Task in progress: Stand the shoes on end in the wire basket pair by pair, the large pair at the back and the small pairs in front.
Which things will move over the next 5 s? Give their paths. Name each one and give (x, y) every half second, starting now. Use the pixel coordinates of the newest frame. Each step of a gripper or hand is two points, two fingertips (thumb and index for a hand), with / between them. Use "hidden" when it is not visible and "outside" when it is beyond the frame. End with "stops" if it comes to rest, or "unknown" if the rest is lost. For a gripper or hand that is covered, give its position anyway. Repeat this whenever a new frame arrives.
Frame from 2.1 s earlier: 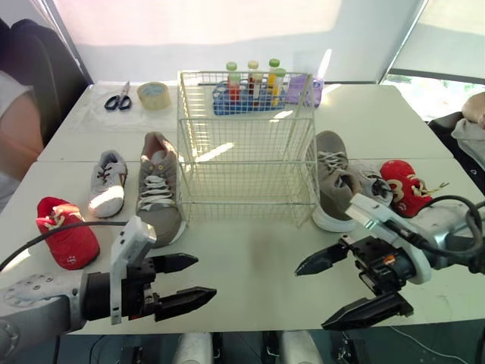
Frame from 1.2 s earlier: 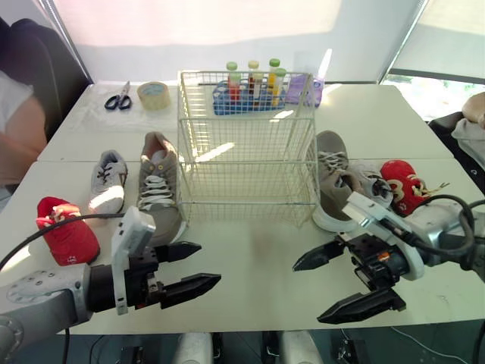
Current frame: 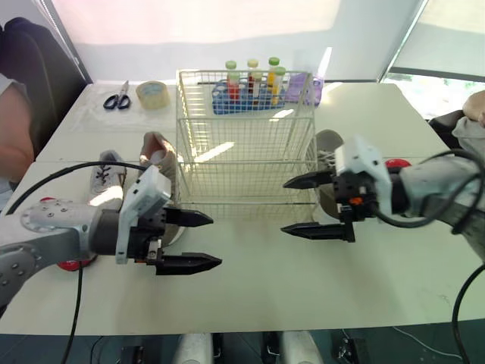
large grey sneaker: (332, 181) (329, 180) (324, 179) (328, 180) (330, 182) (326, 181) (322, 180) (345, 90) (329, 29) (189, 68) (179, 51)
large grey sneaker: (158, 191) (154, 191) (149, 192) (152, 190) (155, 190) (151, 192) (148, 195) (145, 195) (144, 194) (149, 192) (149, 192)
small white sneaker: (107, 184) (104, 185) (100, 186) (103, 185) (106, 185) (103, 187) (101, 190) (98, 190) (97, 190) (102, 187) (102, 187)
small red shoe: (405, 187) (404, 188) hidden (401, 186) (402, 188) (399, 187) (395, 185) (396, 183) (398, 182) (403, 184) (403, 185)
white wire basket: (247, 147) (241, 146) (232, 144) (238, 145) (240, 146) (236, 147) (233, 148) (231, 147) (231, 146) (239, 146) (239, 146)
left gripper: (214, 221)/(222, 262) (213, 217)/(229, 256) (216, 209)/(233, 246) (215, 205)/(231, 240) (222, 202)/(233, 235) (230, 210)/(243, 243) (239, 217)/(253, 250) (208, 161)/(221, 180) (173, 99)/(183, 104) (131, 35)/(137, 29) (124, 36)/(128, 35)
right gripper: (283, 186)/(280, 229) (276, 198)/(276, 213) (270, 199)/(270, 207) (292, 189)/(288, 206) (357, 140)/(336, 158) (351, 161)/(330, 172) (345, 182)/(324, 186) (360, 81)/(344, 87) (350, 10)/(336, 19) (262, 52)/(241, 68) (297, 44)/(281, 55)
human hand: (481, 123)/(483, 127) (476, 119)/(482, 126) (470, 116)/(479, 125) (472, 118)/(481, 127) outside outside (466, 119)/(477, 132) outside outside outside outside

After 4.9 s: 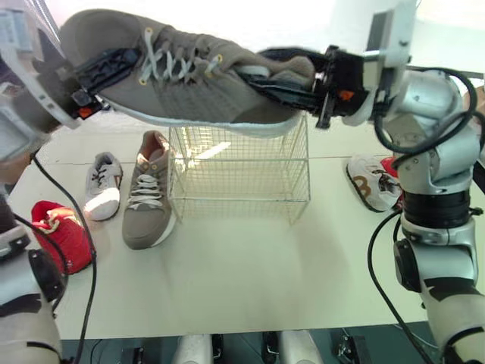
large grey sneaker: (186, 74) (174, 5) (202, 20) (226, 27) (247, 12) (271, 39) (278, 70) (278, 84) (277, 93) (287, 93) (289, 93)
left gripper: (133, 55)/(139, 53) (118, 2)/(119, 0) (146, 23)/(150, 19) (168, 76)/(179, 72) (186, 128)/(210, 132) (184, 146)/(209, 160) (180, 147)/(204, 159) (178, 146)/(202, 156) (112, 126)/(142, 136) (125, 153)/(141, 158) (152, 158)/(157, 163)
right gripper: (256, 52)/(236, 73) (326, 35)/(318, 29) (250, 40)/(243, 34) (268, 19)/(260, 14) (294, 0)/(285, 0) (292, 20)/(282, 29) (304, 42)/(293, 68) (334, 22)/(318, 56) (328, 65)/(323, 110) (273, 192)/(287, 245) (258, 208)/(269, 259)

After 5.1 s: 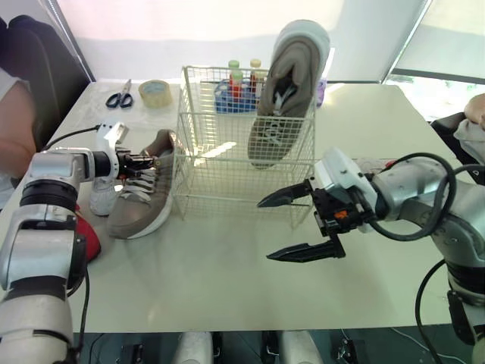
large grey sneaker: (147, 187) (133, 68) (203, 13) (224, 38) (215, 57) (218, 68) (223, 74) (227, 83) (230, 86) (232, 90) (234, 93)
left gripper: (155, 157)/(159, 162) (108, 58)/(125, 62) (167, 0)/(197, 0) (180, 4)/(214, 6) (169, 23)/(214, 36) (181, 25)/(227, 51) (172, 60)/(211, 85) (133, 66)/(174, 87) (170, 117)/(204, 143) (207, 168)/(234, 199) (236, 208)/(259, 244)
right gripper: (257, 206)/(266, 256) (299, 132)/(294, 173) (331, 111)/(321, 146) (330, 119)/(318, 150) (316, 120)/(305, 152) (306, 125)/(295, 154) (305, 129)/(294, 156) (308, 133)/(296, 156) (342, 155)/(324, 171) (375, 177)/(351, 186) (401, 195)/(373, 198)

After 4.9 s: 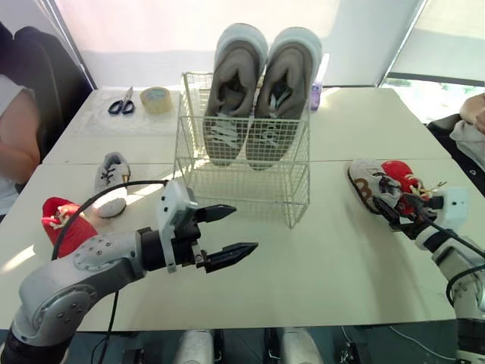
large grey sneaker: (234, 93) (233, 93) (231, 93) (228, 92) (225, 90) stops
small white sneaker: (375, 187) (374, 187) (370, 183) (372, 108) (323, 26) (233, 49) (217, 23) (216, 16) (236, 40) (258, 83) (280, 125)
small white sneaker: (112, 185) (112, 186) (110, 186) (106, 188) (101, 189) stops
left gripper: (236, 209)/(258, 244) (236, 208)/(259, 241) (234, 205)/(256, 237) (198, 138)/(216, 157) (175, 68)/(186, 70) (190, 58)/(200, 59) (183, 22)/(190, 22) (186, 14)/(192, 13) (201, 55)/(209, 51) (200, 111)/(210, 119) (199, 168)/(211, 187)
right gripper: (402, 194)/(374, 198) (398, 200)/(371, 200) (384, 189)/(365, 192) (369, 111)/(355, 113) (322, 33)/(310, 38) (279, 76)/(268, 85) (283, 60)/(275, 60) (284, 37)/(277, 31) (281, 19)/(274, 14) (290, 58)/(283, 67) (299, 96)/(293, 119)
human hand: (476, 121)/(483, 133) (475, 121)/(483, 133) (471, 121)/(481, 131) (469, 118)/(480, 128) (467, 114)/(479, 125) outside outside outside outside outside outside

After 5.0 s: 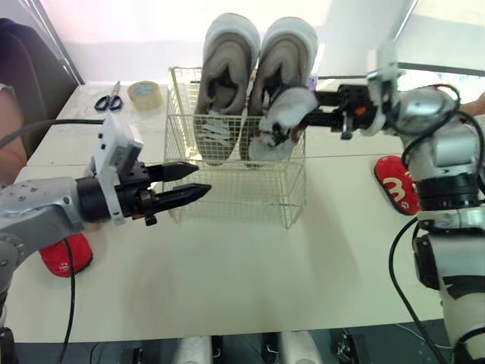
large grey sneaker: (279, 92) (277, 92) (274, 92) (285, 90) (286, 90) (288, 92) (292, 93) (288, 96) (290, 97) stops
large grey sneaker: (226, 88) (224, 88) (222, 89) (232, 87) (233, 87) (236, 87) (240, 87) (238, 91) (240, 92) (242, 92) (244, 92)
small white sneaker: (280, 125) (276, 135) (271, 145) (279, 149) (279, 149) (281, 150) (284, 152) (281, 152) (283, 152) stops
small white sneaker: (100, 188) (98, 189) (97, 189) (104, 185) (105, 184) (107, 182) (70, 53) (192, 85) (201, 95) (209, 104) (216, 115)
white wire basket: (236, 146) (234, 146) (232, 146) (240, 145) (241, 145) (242, 145) (247, 146) (245, 148) (246, 148) stops
left gripper: (199, 168)/(211, 187) (156, 160)/(174, 176) (112, 152)/(137, 166) (33, 157)/(68, 164) (58, 161)/(88, 165) (102, 171)/(108, 177) (49, 45)/(68, 49) (164, 78)/(181, 77) (175, 90)/(190, 90) (186, 101)/(200, 103) (192, 111)/(207, 115)
right gripper: (299, 96)/(293, 119) (297, 100)/(297, 138) (295, 103)/(301, 156) (246, 197)/(265, 254) (236, 202)/(253, 258) (242, 183)/(249, 235) (258, 164)/(257, 210) (313, 162)/(318, 188) (312, 162)/(316, 187) (311, 163)/(313, 186) (311, 162)/(312, 184)
human hand: outside outside outside (475, 148)/(462, 158) (482, 158)/(468, 168) (483, 155)/(479, 174) outside outside outside outside outside

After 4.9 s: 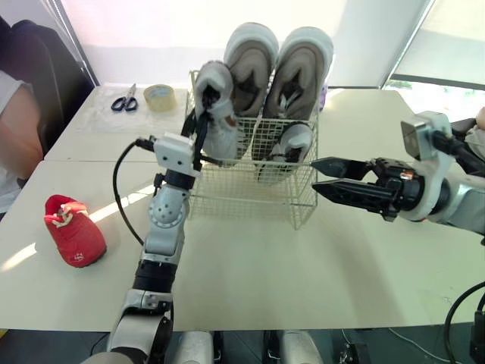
large grey sneaker: (293, 97) (293, 97) (293, 97) (293, 97) (291, 97) (288, 96) (284, 97) (280, 97) (278, 96) stops
large grey sneaker: (244, 93) (244, 92) (243, 92) (244, 92) (241, 92) (237, 92) (233, 93) (229, 94) stops
small white sneaker: (286, 153) (286, 153) (286, 153) (286, 153) (284, 153) (281, 152) (278, 152) stops
small white sneaker: (216, 112) (218, 125) (220, 138) (222, 149) (220, 149) (217, 149) (215, 150) (212, 151) stops
small red shoe: hidden hidden hidden (412, 193) (411, 191) (408, 189) (405, 185) (401, 181) (376, 159) (321, 111) (267, 64)
white wire basket: (249, 149) (249, 149) (249, 149) (249, 149) (247, 149) (245, 149) (242, 149) (239, 149) stops
left gripper: (194, 111)/(207, 113) (184, 113)/(205, 124) (174, 115)/(204, 135) (187, 137)/(219, 166) (232, 193)/(254, 229) (248, 227)/(267, 269) (244, 237)/(263, 278) (234, 237)/(253, 276) (224, 204)/(243, 236) (217, 129)/(232, 144) (210, 55)/(221, 52)
right gripper: (310, 164)/(311, 186) (313, 156)/(312, 177) (317, 149)/(313, 167) (340, 143)/(327, 158) (389, 170)/(364, 175) (414, 210)/(384, 205) (418, 211)/(391, 205) (414, 199)/(392, 196) (392, 171)/(373, 174) (345, 125)/(330, 138) (299, 80)/(286, 102)

